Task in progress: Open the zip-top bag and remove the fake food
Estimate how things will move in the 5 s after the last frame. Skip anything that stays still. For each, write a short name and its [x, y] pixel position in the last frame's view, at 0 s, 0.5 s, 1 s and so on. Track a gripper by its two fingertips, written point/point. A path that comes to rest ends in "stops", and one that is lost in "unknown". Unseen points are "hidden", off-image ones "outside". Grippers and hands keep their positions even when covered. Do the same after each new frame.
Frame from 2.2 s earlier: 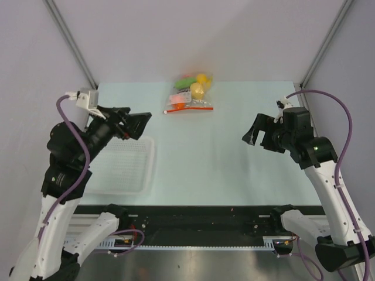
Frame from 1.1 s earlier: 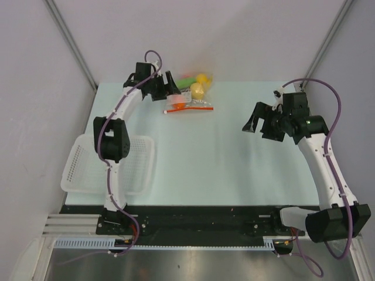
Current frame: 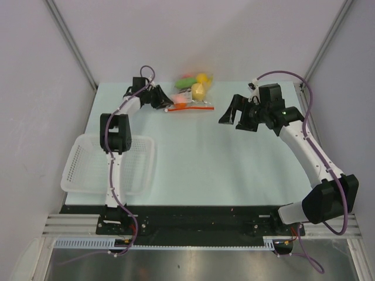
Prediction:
clear zip-top bag with orange seal: [192, 93] [193, 98] [194, 101] [195, 103] [196, 103] stops
fake orange: [180, 102] [190, 109] [196, 109] [198, 109] [199, 109] [200, 109] [201, 109] [201, 109] [201, 109] [202, 109] [205, 108]
dark purple fake fruit: [185, 93] [187, 101] hidden hidden hidden hidden hidden hidden hidden hidden hidden
pale yellow fake pear: [199, 91] [202, 94] [203, 96] [203, 97] stops
green fake vegetable: [186, 83] [185, 92] [186, 97] [187, 99] [187, 100] [187, 100] [187, 101] stops
pink fake peach: [187, 79] [180, 90] [182, 98] [182, 102] [183, 102] [183, 103] stops
bright yellow fake fruit: [203, 80] [197, 83] [195, 89] [195, 93] stops
robot's left gripper: [171, 105]/[173, 104] [183, 114]/[183, 114] [189, 111]/[189, 111] [192, 114]/[192, 114] [193, 113]/[193, 113] [193, 115]/[193, 115] [187, 123]/[192, 116] [187, 125]/[191, 118] [190, 118]/[190, 118] [190, 120]/[190, 120] [188, 125]/[193, 117]
robot's right gripper: [220, 121]/[235, 127] [208, 122]/[223, 129] [194, 117]/[203, 129] [187, 119]/[190, 124] [187, 121]/[189, 123] [189, 120]/[190, 122] [190, 122]/[190, 122] [190, 121]/[190, 121] [191, 122]/[191, 122] [192, 121]/[192, 121] [198, 119]/[198, 119]

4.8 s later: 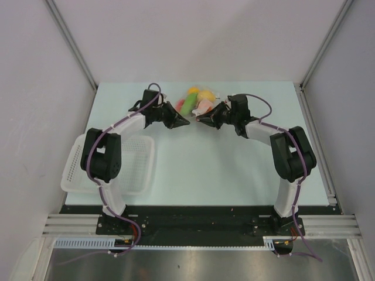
clear zip-top bag with orange seal: [197, 103] [199, 103] [200, 103] [200, 103] [202, 102] [202, 102] [201, 102] [200, 104] [201, 107] [202, 112] [208, 124]
fake orange: [205, 108] [204, 108] [204, 108] [204, 108] [204, 108] [203, 108] [202, 107] [201, 110] [201, 114] [200, 119] [210, 131]
pale yellow fake pear: [206, 97] [206, 98] [206, 98] [206, 98] [206, 97] [205, 97] [204, 97] [203, 100] [206, 103] [208, 107] [213, 114]
green fake vegetable: [189, 104] [190, 102] [190, 102] [190, 102] [190, 102] [189, 102] [188, 101] [187, 104] [189, 105] [190, 107] [190, 121]
pink fake peach: [182, 106] [183, 105] [184, 105] [185, 105] [185, 105] [184, 105] [184, 104] [182, 106] [184, 108] [183, 108] [185, 116]
bright yellow fake fruit: [194, 93] [195, 93] [195, 94] [195, 94] [193, 94] [193, 94] [193, 94] [193, 95] [197, 98] [199, 101] [198, 104]
robot's left gripper: [189, 123]/[189, 123] [192, 125]/[197, 114] [198, 117]/[198, 117] [198, 118]/[198, 118] [194, 121]/[197, 116] [194, 122]/[196, 116] [197, 117]/[197, 117] [196, 120]/[196, 120] [193, 118]/[193, 118] [183, 115]/[183, 115] [187, 111]/[187, 111]
robot's right gripper: [198, 119]/[198, 119] [196, 120]/[196, 120] [195, 119]/[195, 119] [200, 119]/[200, 119] [202, 119]/[202, 119] [198, 119]/[198, 119] [196, 118]/[196, 118] [202, 117]/[202, 117] [216, 111]/[216, 111] [234, 111]/[234, 111] [235, 114]/[241, 123]

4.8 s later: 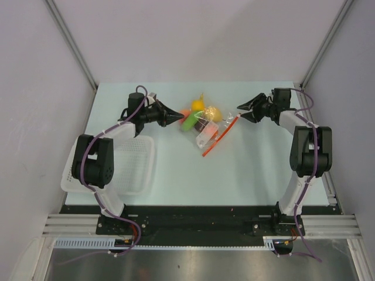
clear zip-top bag with orange seal: [208, 124] [208, 124] [208, 124] [208, 123] [207, 123] [208, 123] [210, 123] [216, 119] [218, 116] [222, 122] [228, 129]
fake orange: [210, 131] [210, 131] [210, 131] [210, 131] [210, 131] [210, 131] [211, 131] [207, 123] [204, 120] [212, 131] [221, 142]
dark purple fake fruit: [200, 125] [200, 125] [200, 125] hidden hidden hidden [204, 125] [210, 126] [215, 128] [225, 133] [235, 138]
pale yellow fake pear: [213, 114] [214, 114] [214, 114] [214, 113] [213, 113] [214, 113] [217, 114] [226, 117] [232, 121] stops
green fake vegetable: [190, 121] [190, 121] [190, 122] [190, 122] hidden hidden [198, 119] [207, 118] [214, 117] [219, 130] [227, 146]
pink fake peach: [185, 115] [184, 116] [184, 117] hidden hidden hidden hidden hidden hidden hidden [235, 149]
bright yellow fake fruit: [198, 104] [198, 104] [198, 104] [198, 104] [198, 104] [199, 105] [201, 106] [218, 118] [230, 125] [235, 125] [240, 125]
robot's left gripper: [183, 116]/[183, 116] [210, 114]/[215, 113] [208, 129]/[213, 129] [204, 132]/[209, 132] [203, 135]/[208, 135] [202, 136]/[208, 136] [198, 137]/[205, 137] [198, 127]/[205, 127] [195, 111]/[204, 112] [205, 110]/[217, 112] [213, 121]/[219, 122]
robot's right gripper: [238, 108]/[241, 115] [236, 129]/[240, 134] [230, 133]/[233, 136] [222, 132]/[225, 134] [219, 136]/[222, 140] [219, 134]/[222, 137] [220, 134]/[220, 134] [226, 109]/[226, 109] [215, 118]/[215, 118] [226, 113]/[226, 113] [225, 117]/[225, 117]

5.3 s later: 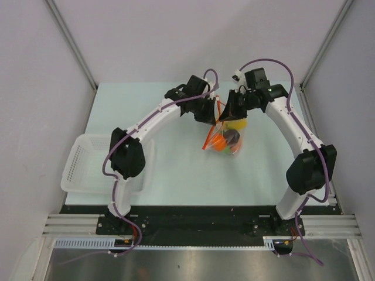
clear zip-top bag with orange seal: [225, 129] [214, 129] [210, 130] [210, 132] [209, 137] [210, 139] [211, 139] [214, 139] stops
fake orange: [219, 142] [207, 141] [204, 142] [204, 144] [201, 148] [201, 147] [201, 144] [201, 138] [172, 128] [136, 157] [138, 156]
dark purple fake fruit: [231, 137] [221, 136] [217, 135] [216, 137] stops
pale yellow fake pear: [232, 122] [214, 120] [209, 121] [209, 122] [207, 123] [205, 127] stops
green fake vegetable: [226, 145] [214, 142] [211, 142] [212, 144] [213, 146] [215, 146] [216, 146] [219, 146] stops
pink fake peach: [234, 147] [227, 145] [225, 145] [225, 145] [226, 143] [227, 142] [228, 143] stops
bright yellow fake fruit: [238, 124] [227, 124] [223, 125] [222, 126] [220, 129] [223, 127] [227, 127] stops
robot's left gripper: [215, 124]/[215, 124] [192, 118]/[192, 118] [194, 114]/[194, 114] [202, 132]/[205, 132] [194, 146]/[203, 148] [192, 150]/[205, 152] [195, 144]/[206, 145] [196, 140]/[204, 141] [167, 129]/[177, 129] [128, 159]/[138, 155] [128, 157]/[145, 149]
robot's right gripper: [220, 120]/[220, 120] [216, 122]/[216, 122] [208, 120]/[208, 120] [208, 122]/[208, 122] [208, 128]/[208, 128] [203, 132]/[203, 132] [203, 134]/[203, 134] [205, 135]/[205, 135] [212, 134]/[212, 134] [211, 135]/[211, 135] [209, 137]/[209, 137]

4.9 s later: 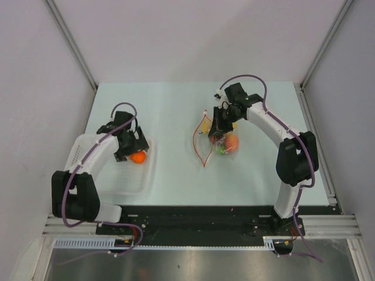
dark purple fake fruit: [217, 138] [210, 145] [208, 148] [207, 150] [206, 150] [204, 143] [172, 129] [139, 147] [126, 159] stops
pale yellow fake pear: [207, 127] [209, 129] [211, 130] [212, 130] [212, 130] [213, 130] [214, 130] stops
bright yellow fake fruit: [230, 128] [227, 132] [226, 134] [228, 133] [230, 133] [230, 135] stops
robot's left gripper: [127, 159]/[145, 151] [183, 129]/[184, 129] [206, 143]/[212, 142] [201, 146]/[212, 144] [205, 146]/[213, 146] [201, 137]/[209, 138] [172, 122]/[181, 122] [119, 148]/[127, 144] [119, 154]/[131, 147] [173, 131]/[176, 130] [216, 137]/[216, 137]
robot's right gripper: [209, 136]/[209, 136] [208, 134]/[208, 134] [210, 133]/[210, 133] [210, 135]/[210, 135] [210, 138]/[210, 138] [220, 138]/[220, 138] [223, 137]/[223, 137] [222, 136]/[222, 136] [221, 135]/[221, 135] [219, 129]/[219, 129] [217, 129]/[217, 129]

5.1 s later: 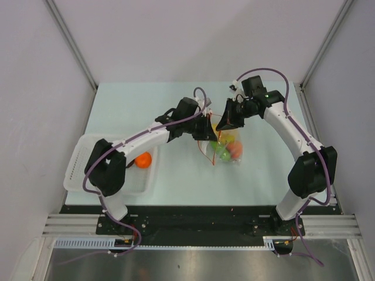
clear zip-top bag with orange seal: [220, 139] [220, 138] [219, 138] [220, 138] [221, 136] [222, 129] [219, 122] [215, 116] [212, 120] [213, 122] [214, 124]
dark purple fake fruit: [127, 160] hidden [127, 160] hidden hidden [127, 160] [127, 160] [126, 160] [124, 168] [122, 171] [121, 173]
pale yellow fake pear: [216, 131] [216, 131] [216, 131] [216, 132] [216, 129] [209, 122] [174, 99] [137, 132] [129, 154] [125, 157] [123, 157]
green fake vegetable: [220, 150] [220, 150] [220, 150] [221, 150] [221, 149] [219, 142] [217, 136] [214, 128] [212, 130] [213, 134] [214, 136]
pink fake peach: [234, 149] [234, 149] [234, 149] [234, 150] [234, 149] [232, 147] [228, 142] [224, 135] stops
bright yellow fake fruit: [229, 136] [230, 136] [231, 136] [232, 135] [233, 134] [233, 132] [232, 128] [229, 120] [225, 119] [222, 121] [221, 122]
robot's left gripper: [217, 139]/[217, 139] [210, 140]/[213, 140] [210, 142]/[212, 142] [212, 145]/[214, 145] [215, 137]/[215, 137] [206, 126]/[206, 126] [167, 105]/[167, 105] [134, 144]/[134, 144] [124, 151]/[137, 146] [170, 127]/[172, 126] [209, 117]/[209, 117]
robot's right gripper: [217, 129]/[217, 129] [216, 130]/[216, 130] [216, 129]/[216, 129] [215, 130]/[215, 130] [218, 130]/[218, 130] [218, 115]/[218, 115] [215, 106]/[215, 106] [208, 101]/[208, 101] [201, 113]/[201, 113] [205, 113]/[205, 113] [207, 115]/[207, 115]

